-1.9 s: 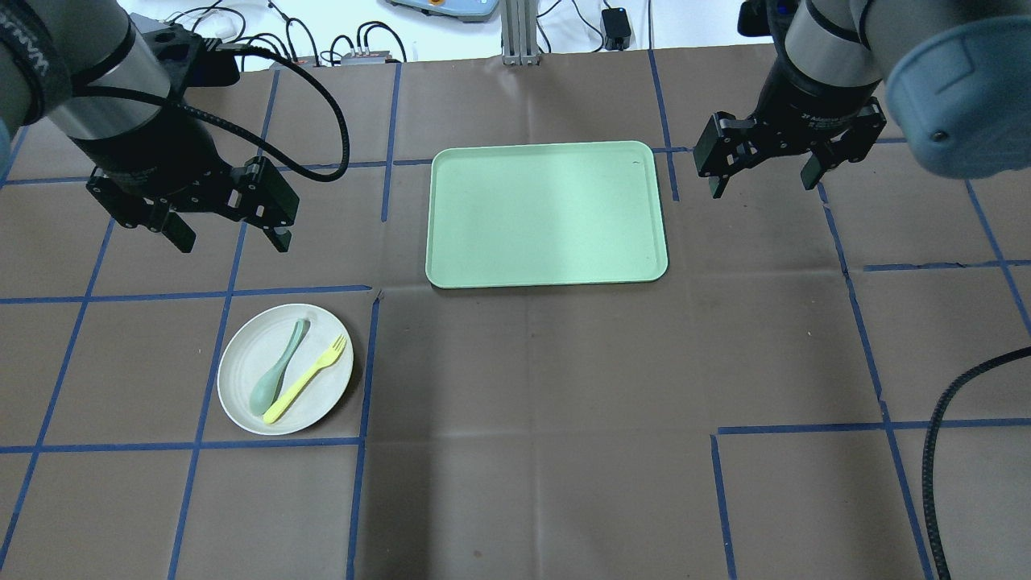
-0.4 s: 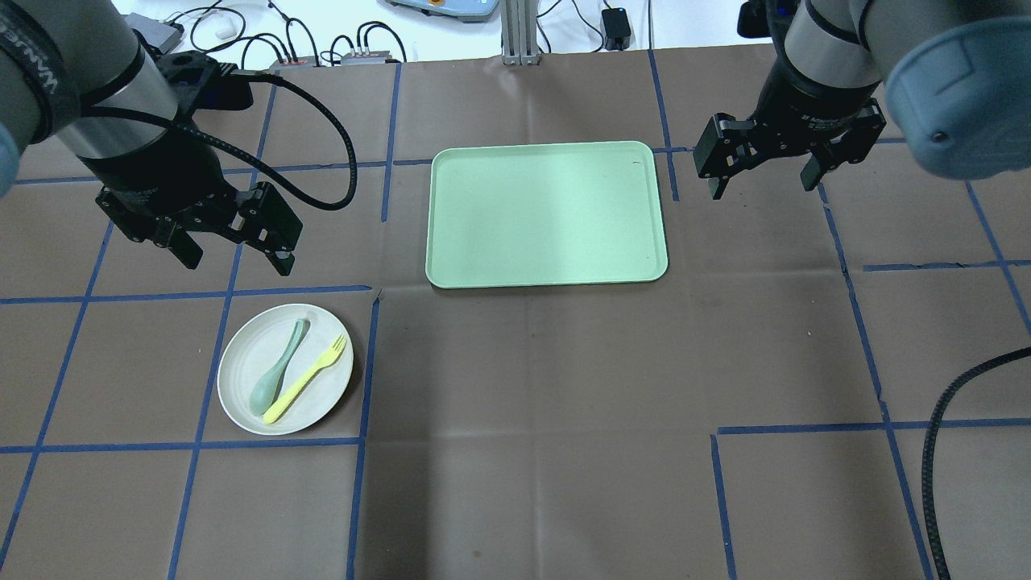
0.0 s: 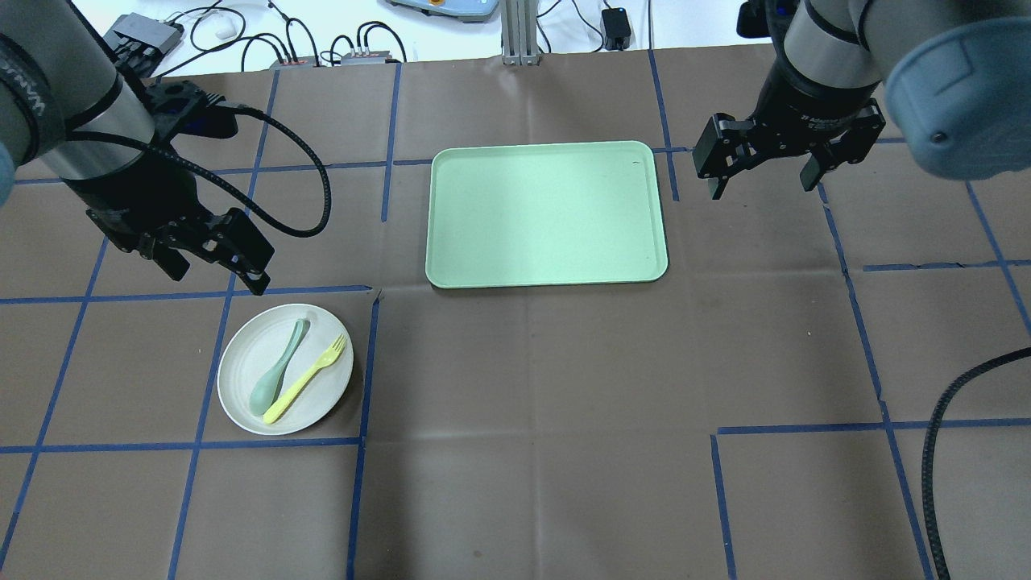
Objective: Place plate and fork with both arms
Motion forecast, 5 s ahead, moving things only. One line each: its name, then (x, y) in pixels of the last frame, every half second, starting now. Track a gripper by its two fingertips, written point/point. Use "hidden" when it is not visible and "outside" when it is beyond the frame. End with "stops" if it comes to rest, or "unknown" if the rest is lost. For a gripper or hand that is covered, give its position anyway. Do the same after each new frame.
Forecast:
white round plate: (285, 369) (285, 369) (285, 369) (285, 369) (285, 369) (285, 369) (288, 365) (317, 337) (349, 306) (411, 254) (491, 192)
yellow plastic fork: (306, 379) (306, 379) (306, 379) (306, 379) (306, 379) (306, 379) (303, 369) (333, 339) (367, 308) (428, 255) (506, 192)
pale green spoon: (277, 367) (277, 367) (277, 367) (277, 367) (277, 367) (277, 367) (281, 360) (310, 333) (342, 303) (403, 254) (482, 194)
robot's left gripper: (186, 274)/(260, 286) (177, 290)/(238, 306) (176, 298)/(223, 319) (200, 307)/(235, 325) (224, 322)/(254, 334) (236, 338)/(252, 344) (243, 342)/(244, 342) (245, 331)/(246, 332) (280, 304)/(282, 304) (351, 240)/(353, 240) (433, 185)/(435, 185)

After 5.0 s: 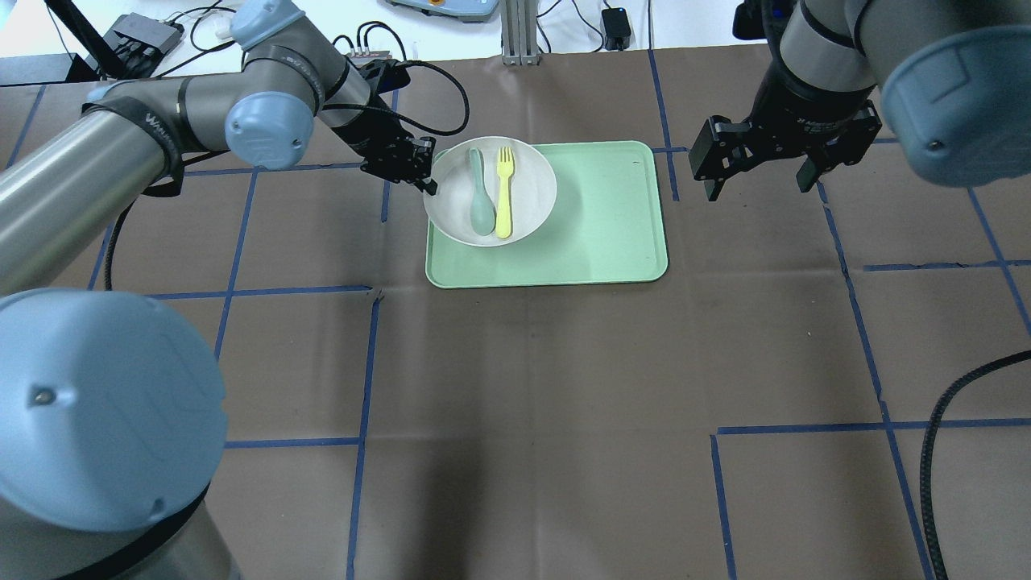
white round plate: (490, 192) (506, 194) (523, 196) (538, 198) stops
yellow plastic fork: (504, 192) (520, 194) (535, 196) (549, 198) stops
pale green spoon: (480, 193) (496, 196) (512, 198) (527, 200) stops
robot's left gripper: (429, 188)/(431, 188) (463, 178)/(465, 177) (474, 190)/(476, 190) (477, 197)/(480, 196) (445, 183)/(485, 173) (357, 163)/(421, 155) (243, 193)/(329, 195) (224, 250)/(313, 254) (227, 269)/(314, 272) stops
robot's right gripper: (713, 193)/(797, 185) (713, 193)/(797, 185) (713, 193)/(797, 185) (714, 194)/(798, 186) (715, 192)/(800, 185) (716, 187)/(802, 180) (715, 186)/(800, 178) (688, 178)/(769, 169) (605, 150)/(678, 141) (561, 159)/(625, 152) (553, 180)/(609, 175)

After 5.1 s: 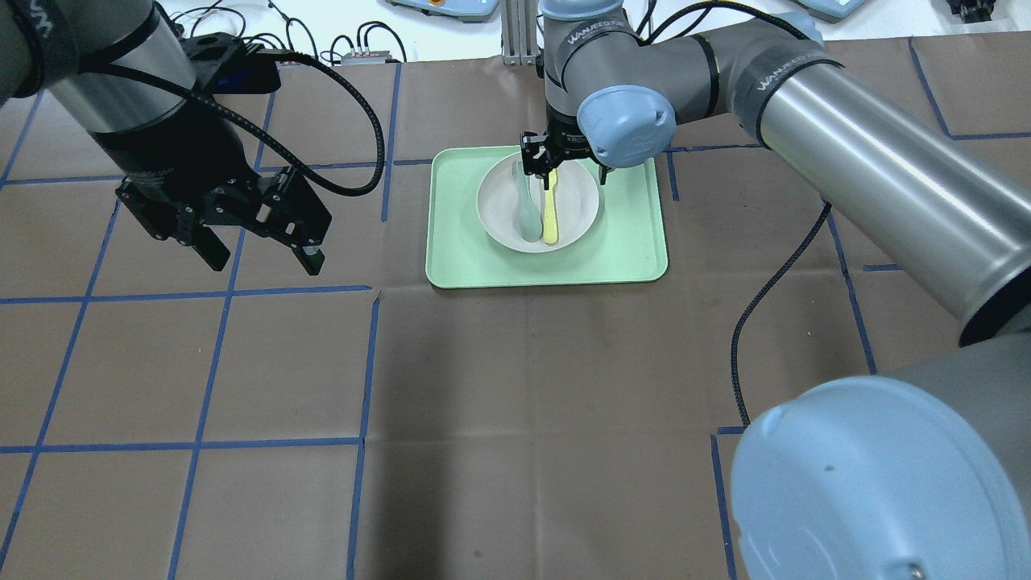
robot's right gripper: (550, 182)/(604, 178) (544, 192)/(587, 188) (546, 192)/(575, 189) (544, 193)/(570, 191) (539, 199)/(564, 196) (539, 203)/(564, 200) (541, 203)/(563, 201) (545, 201)/(558, 200) (547, 200)/(556, 199) (547, 197)/(556, 196) (551, 187)/(560, 186)

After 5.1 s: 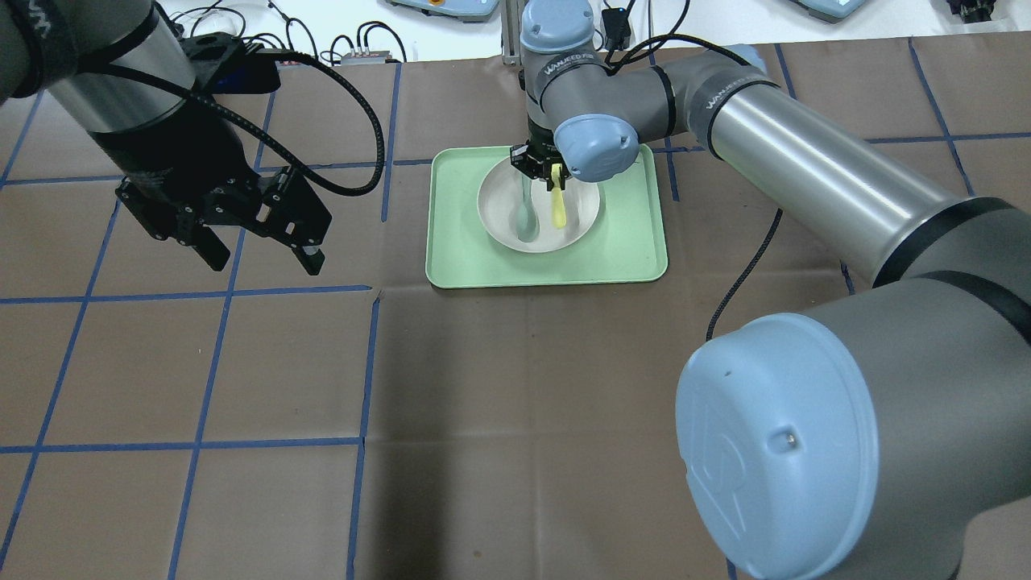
yellow plastic fork: (557, 185) (601, 174) (634, 171) (638, 191) (636, 195) stops
robot's left gripper: (228, 263)/(315, 267) (228, 263)/(315, 266) (228, 263)/(315, 266) (227, 263)/(314, 267) (225, 262)/(312, 266) (220, 255)/(309, 257) (221, 243)/(311, 243) (191, 219)/(284, 224) (191, 211)/(284, 214) stops
robot's right gripper: (554, 184)/(564, 183) (588, 175)/(598, 174) (636, 174)/(645, 173) (634, 194)/(644, 193) (632, 198)/(642, 197) (625, 193)/(655, 191) (620, 174)/(676, 170) (638, 166)/(702, 162) (666, 167)/(740, 161) (717, 186)/(802, 180) (732, 222)/(822, 219)

